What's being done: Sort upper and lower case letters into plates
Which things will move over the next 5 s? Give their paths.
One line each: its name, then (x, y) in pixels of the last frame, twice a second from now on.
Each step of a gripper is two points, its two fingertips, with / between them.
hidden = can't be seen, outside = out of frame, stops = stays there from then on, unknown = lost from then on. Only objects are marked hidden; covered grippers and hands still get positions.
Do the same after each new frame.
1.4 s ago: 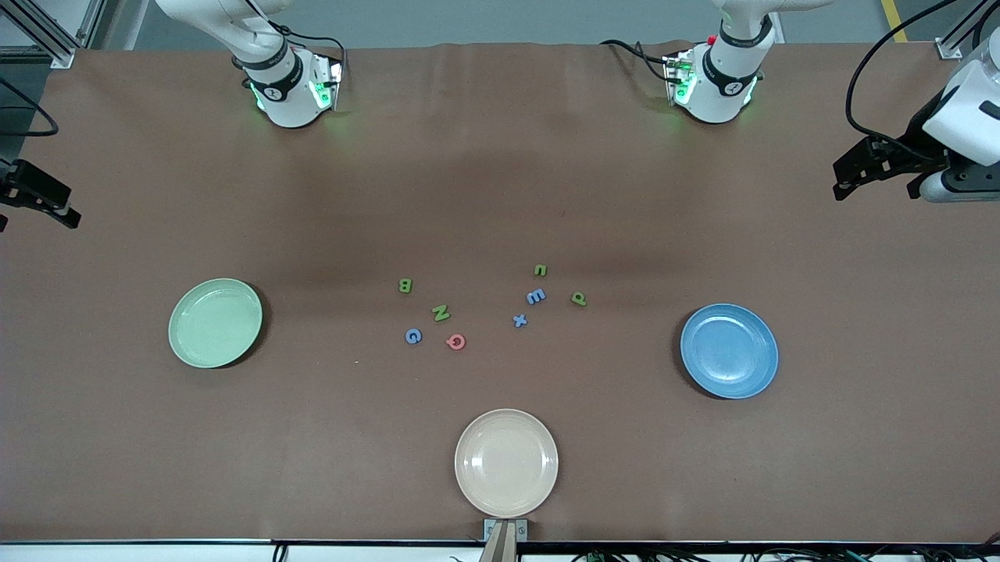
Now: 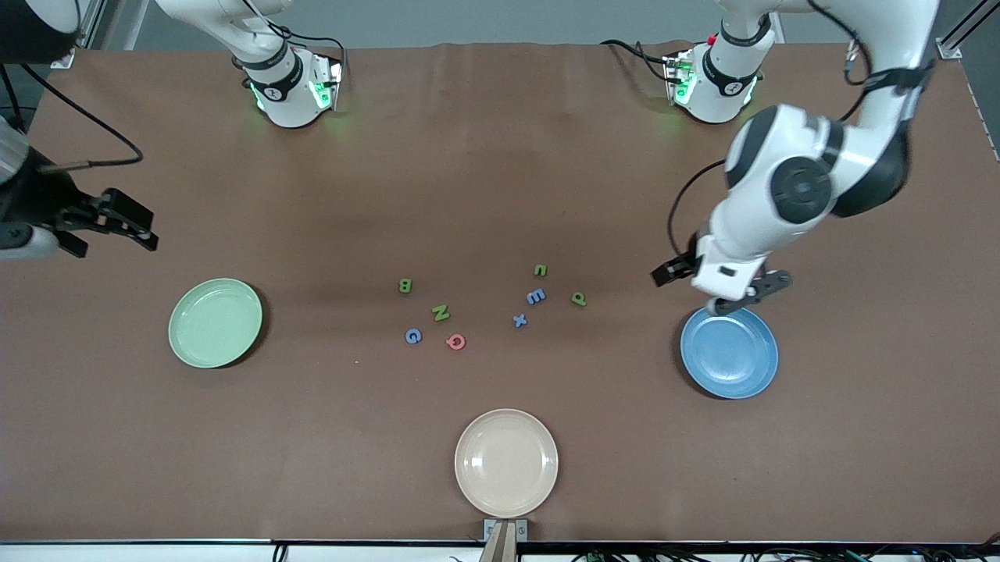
green letter p: (578, 298) hidden hidden hidden hidden hidden hidden hidden (745, 340) stops
robot's left gripper: (663, 281)/(705, 261) (593, 304)/(620, 274) (574, 311)/(590, 284) (570, 309)/(580, 292) (588, 316)/(594, 306) (695, 340)/(704, 331) (745, 341)/(758, 329) (701, 348)/(734, 319) (589, 314)/(620, 285) (533, 306)/(564, 281) (524, 304)/(554, 282)
robot's right gripper: (89, 252)/(154, 246) (216, 283)/(273, 279) (345, 326)/(390, 320) (376, 327)/(418, 324) (393, 331)/(430, 327) (396, 331)/(426, 328) (401, 336)/(425, 332) (401, 336)/(425, 332) (402, 339)/(416, 336) (371, 342)/(385, 338) (227, 330)/(241, 323)

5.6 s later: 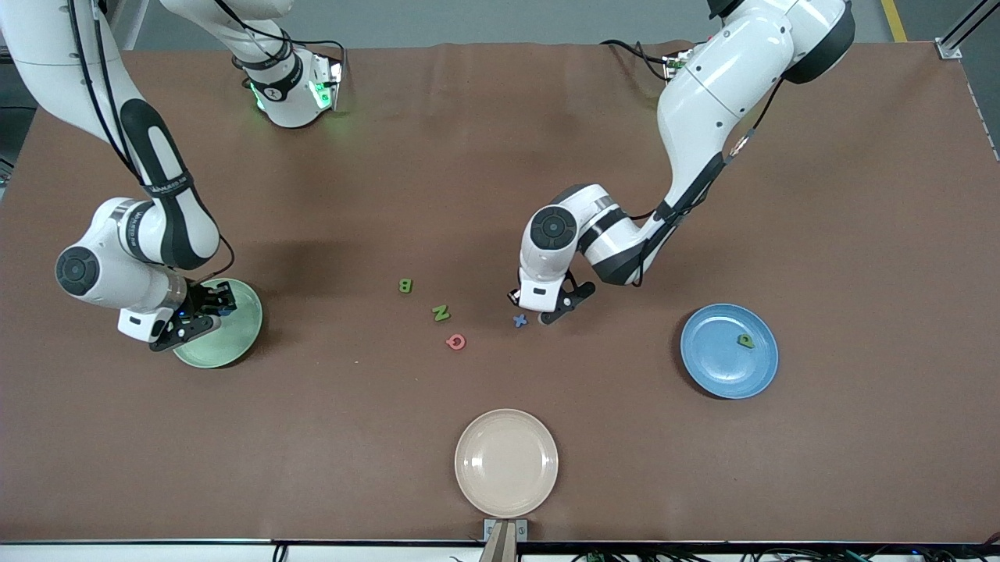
robot's left gripper: (525, 301)/(542, 289) (541, 319)/(555, 309) (668, 352)/(682, 340) (732, 338)/(747, 327) (687, 349)/(720, 324) (567, 334)/(594, 302) (521, 339)/(541, 308) (512, 333)/(530, 306) (517, 327)/(524, 315) (560, 356)/(568, 344) (685, 361)/(695, 349)
robot's right gripper: (218, 310)/(231, 304) (213, 313)/(239, 301) (242, 306)/(282, 296) (359, 294)/(404, 295) (416, 317)/(456, 323) (426, 332)/(463, 340) (435, 336)/(470, 344) (443, 339)/(467, 345) (447, 341)/(464, 345) (416, 340)/(435, 343) (288, 340)/(309, 337)

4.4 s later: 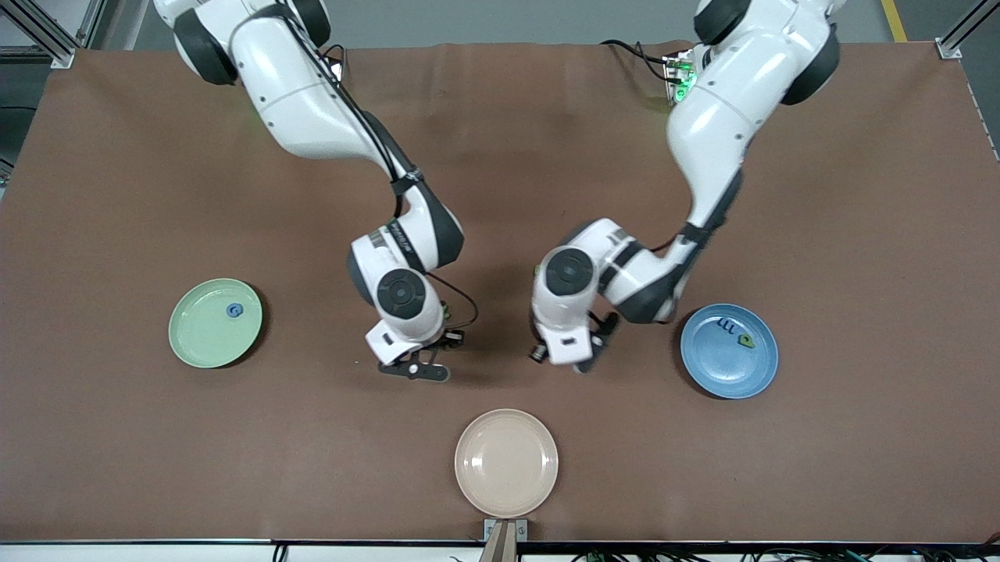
robot's left gripper: (545, 351)/(553, 339) (674, 361)/(684, 349) (728, 360)/(741, 347) (673, 352)/(705, 322) (543, 299)/(570, 268) (544, 283)/(561, 251) (541, 280)/(551, 255) (538, 276)/(546, 256) (539, 276)/(546, 260) (541, 279)/(546, 269) (600, 322)/(607, 312)
robot's right gripper: (425, 341)/(444, 344) (300, 342)/(321, 339) (206, 334)/(225, 328) (195, 326)/(214, 320) (201, 317)/(224, 309) (216, 310)/(260, 300) (365, 283)/(411, 279) (422, 313)/(464, 305) (425, 321)/(462, 314) (426, 315)/(457, 309) (431, 315)/(454, 311)

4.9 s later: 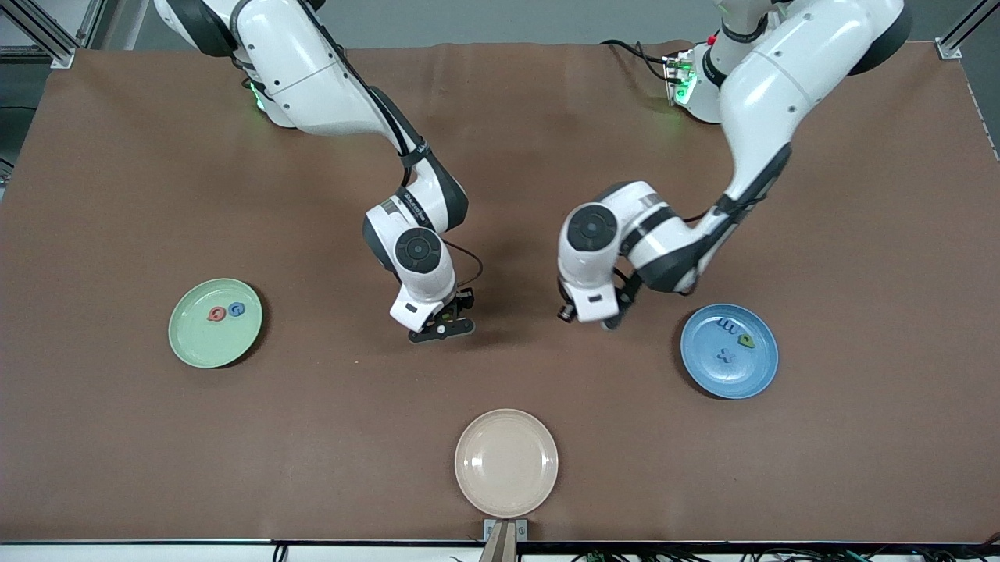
robot's left gripper: (578, 312)/(584, 302) (683, 350)/(693, 341) (702, 356)/(711, 347) (698, 365)/(720, 345) (738, 372)/(781, 350) (775, 329)/(828, 310) (825, 281)/(889, 271) (865, 218)/(933, 214) (851, 218)/(918, 215) (820, 206)/(887, 207) (820, 204)/(887, 204)
robot's right gripper: (430, 315)/(455, 310) (433, 316)/(449, 312) (426, 319)/(440, 316) (327, 336)/(342, 329) (211, 339)/(225, 330) (224, 334)/(237, 325) (218, 322)/(255, 305) (342, 283)/(385, 276) (370, 276)/(411, 273) (378, 273)/(411, 271) (386, 277)/(416, 276)

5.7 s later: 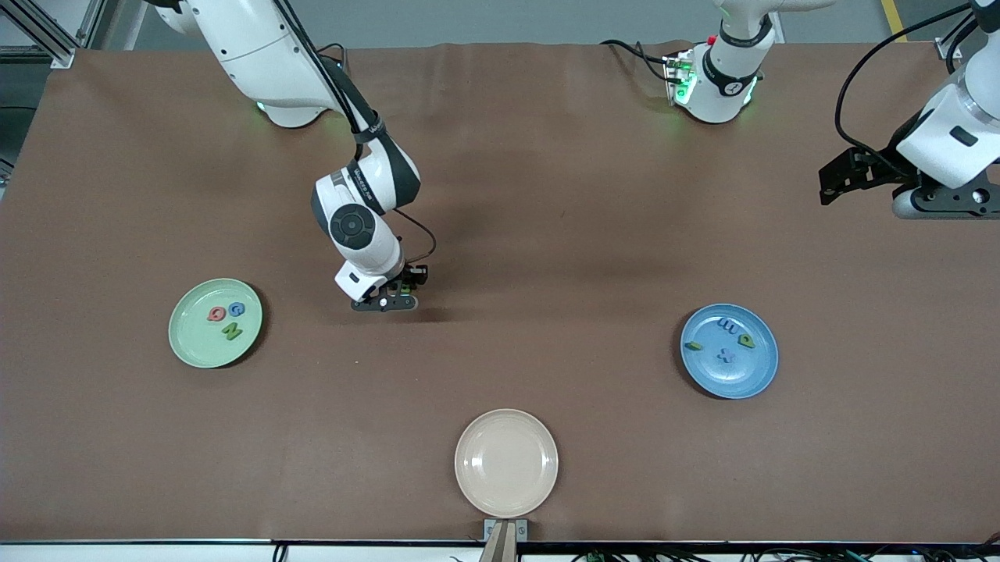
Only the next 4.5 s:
green letter B: (405, 286) (405, 286) hidden hidden hidden hidden (250, 316) stops
robot's right gripper: (393, 284)/(413, 283) (397, 285)/(409, 285) (382, 276)/(394, 276) (259, 273)/(272, 271) (226, 303)/(238, 301) (236, 314)/(247, 312) (230, 317)/(257, 312) (190, 280)/(234, 275) (119, 217)/(172, 210) (19, 211)/(87, 206)

